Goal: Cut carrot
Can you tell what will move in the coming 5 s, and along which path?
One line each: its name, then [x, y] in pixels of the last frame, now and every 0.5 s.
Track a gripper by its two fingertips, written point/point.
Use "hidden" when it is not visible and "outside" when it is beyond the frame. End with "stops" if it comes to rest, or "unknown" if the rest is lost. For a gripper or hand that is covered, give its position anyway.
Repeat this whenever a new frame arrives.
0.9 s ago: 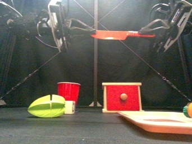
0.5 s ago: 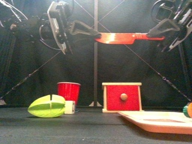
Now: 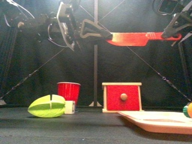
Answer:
red toy knife: [140, 38] [145, 40] [155, 41] [169, 49] [181, 66] [188, 77] [189, 82] [191, 87] [191, 90] [191, 94] [191, 97]
left gripper: [112, 37]/[112, 36] [117, 39]/[116, 38] [126, 40]/[125, 39] [137, 46]/[136, 45] [149, 62]/[147, 61] [162, 74]/[160, 73] [165, 80]/[163, 79] [167, 84]/[165, 83] [167, 88]/[164, 86] [166, 92]/[164, 90] [165, 94]/[163, 93]
right gripper: [162, 37]/[161, 35] [168, 37]/[166, 36] [182, 37]/[181, 36] outside outside outside outside outside outside outside outside

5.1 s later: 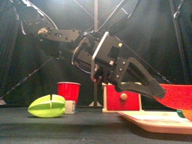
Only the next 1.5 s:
red toy knife: [191, 97] [190, 103] [190, 108] [187, 96]
left gripper: [165, 94]/[163, 93] [164, 101]/[162, 99] [163, 106]/[160, 104] [158, 93]/[155, 91]

